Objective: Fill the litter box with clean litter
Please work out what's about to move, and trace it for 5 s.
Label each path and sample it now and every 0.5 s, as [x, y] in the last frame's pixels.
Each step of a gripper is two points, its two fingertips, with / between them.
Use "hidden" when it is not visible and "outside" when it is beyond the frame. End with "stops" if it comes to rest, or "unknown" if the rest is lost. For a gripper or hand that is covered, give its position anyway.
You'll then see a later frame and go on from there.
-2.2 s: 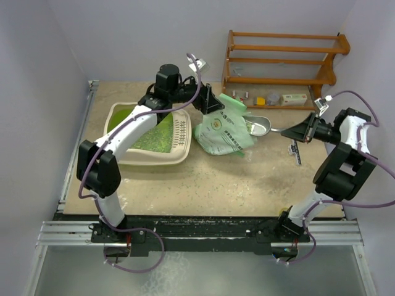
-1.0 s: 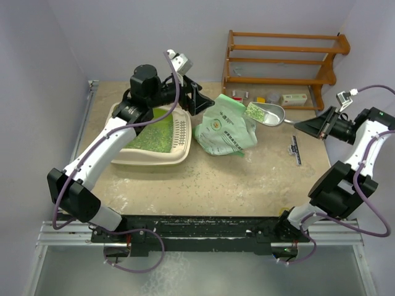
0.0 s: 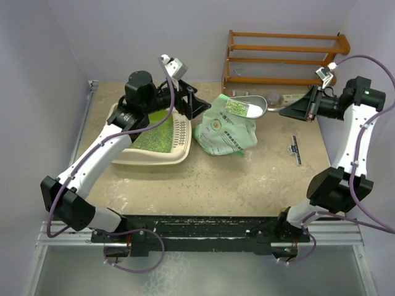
metal scoop: [252, 107] [232, 99] [207, 94] [190, 99] [177, 103] [165, 112] [163, 116] [165, 117] [170, 112] [176, 102] [201, 81]
cream and green litter box: [147, 134] [147, 134] [147, 134] [147, 134] [147, 134] [147, 134] [147, 134] [147, 134] [149, 131] [152, 127] [152, 126]
robot's left gripper: [197, 90]/[210, 104] [189, 92]/[203, 107] [183, 93]/[198, 107] [178, 96]/[195, 108] [174, 101]/[191, 112] [168, 109]/[186, 120] [168, 113]/[185, 124] [168, 114]/[185, 125] [168, 115]/[185, 125] [173, 114]/[189, 125] [179, 111]/[195, 123]
robot's right gripper: [280, 111]/[281, 112] [258, 100]/[259, 101] [231, 89]/[232, 89] [206, 97]/[208, 97] [192, 99]/[194, 97] [174, 112]/[176, 110] [172, 116]/[174, 114] [172, 120]/[174, 118] [184, 110]/[186, 107] [190, 101]/[192, 99] [206, 85]/[208, 81]

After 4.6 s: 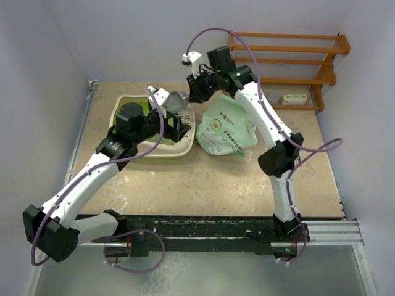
metal scoop: [177, 101] [204, 78] [270, 77] [291, 110] [269, 124] [264, 129] [253, 129] [244, 127] [241, 125] stops
robot's left gripper: [174, 114]/[190, 126] [180, 109]/[196, 122] [194, 98]/[208, 113] [205, 89]/[215, 104] [218, 98]/[224, 110] [226, 109]/[226, 110] [226, 109]/[227, 110] [224, 108]/[224, 108] [223, 108]/[223, 109] [238, 109]/[238, 110] [209, 94]/[219, 108]
robot's right gripper: [190, 100]/[192, 97] [212, 82]/[215, 79] [289, 79]/[294, 76] [302, 116]/[307, 115] [287, 127]/[290, 127] [282, 131]/[285, 131] [265, 131]/[267, 131] [257, 127]/[260, 126] [250, 124]/[253, 123] stops

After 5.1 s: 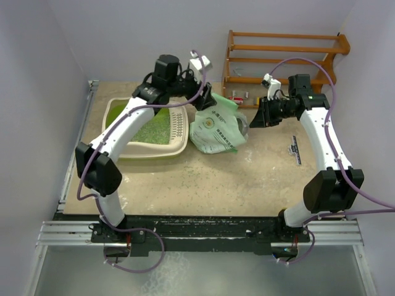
robot's left gripper: [206, 89]/[216, 103] [206, 93]/[214, 106] [215, 107]/[216, 108] [216, 108]/[217, 109] [216, 108]/[217, 109] [217, 107]/[217, 108] [216, 107]/[217, 107] [217, 108]/[217, 109] [219, 110]/[219, 111] [224, 113]/[224, 114] [224, 113]/[225, 114]
robot's right gripper: [250, 126]/[253, 125] [249, 125]/[252, 124] [243, 126]/[246, 126] [240, 126]/[243, 126] [238, 127]/[240, 127] [244, 125]/[246, 125] [250, 124]/[252, 124] [235, 130]/[237, 130] [232, 133]/[234, 134] [230, 137]/[232, 137] [230, 136]/[230, 136]

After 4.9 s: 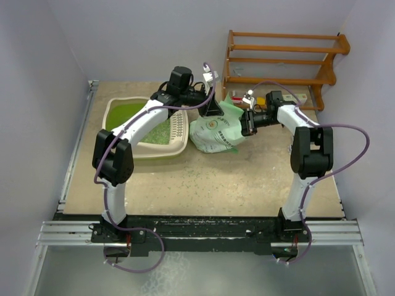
metal scoop: hidden hidden hidden hidden [247, 119] [252, 120] [252, 127] [250, 132] [247, 132] stops
robot's left gripper: [224, 113]/[224, 114] [224, 113]/[225, 113] [223, 110]/[224, 111] [218, 105]/[219, 106] [212, 96]/[214, 100] [209, 94]/[213, 101] [202, 93]/[208, 102] [190, 99]/[198, 108] [188, 97]/[198, 108] [199, 95]/[205, 107] [197, 96]/[203, 109]
robot's right gripper: [230, 136]/[231, 136] [232, 134]/[232, 134] [240, 131]/[239, 132] [255, 126]/[255, 126] [269, 125]/[269, 126] [275, 128]/[275, 128] [273, 137]/[274, 137] [268, 141]/[269, 142] [265, 142]/[267, 142] stops

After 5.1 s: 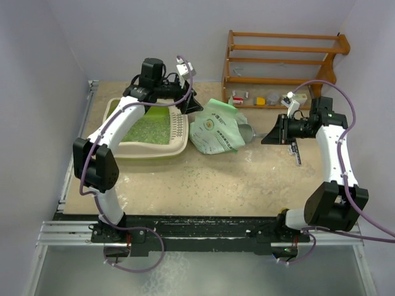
robot's left gripper: [197, 95]/[203, 108] [205, 99]/[210, 112] [220, 112]/[220, 113] [217, 109]/[217, 110] [215, 111]/[218, 117] [215, 113]/[215, 114] [213, 112]/[214, 113] [215, 109]/[215, 110] stops
robot's right gripper: [262, 142]/[264, 142] [259, 140]/[261, 140] [252, 137]/[254, 137] [243, 125]/[245, 125] [240, 127]/[242, 126] [239, 130]/[241, 129] [235, 127]/[237, 126] [232, 140]/[235, 139] [228, 142]/[231, 141] [226, 138]/[229, 137] [226, 130]/[230, 129]

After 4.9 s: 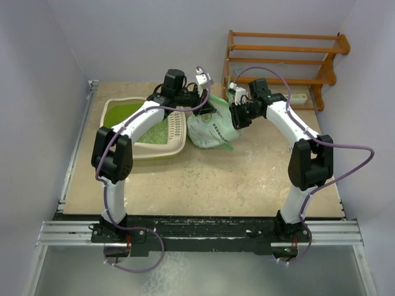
metal scoop: hidden hidden hidden hidden hidden [235, 116] [241, 116] [249, 114] [252, 113] [250, 113] [238, 111]
robot's left gripper: [216, 111]/[217, 112] [216, 112]/[217, 113] [217, 113]/[218, 113] [218, 113]/[218, 113] [218, 109]/[219, 111] [214, 101]/[219, 109] [206, 89]/[214, 100] [201, 90]/[209, 102] [195, 87]/[205, 99] [191, 89]/[202, 101] [187, 90]/[197, 103]
robot's right gripper: [226, 130]/[230, 129] [224, 131]/[226, 131] [219, 134]/[220, 134] [223, 130]/[223, 131] [229, 130]/[229, 131] [249, 128]/[248, 129] [258, 132]/[258, 132] [267, 129]/[267, 129] [271, 131]/[271, 131] [271, 132]/[272, 132] [258, 128]/[259, 128]

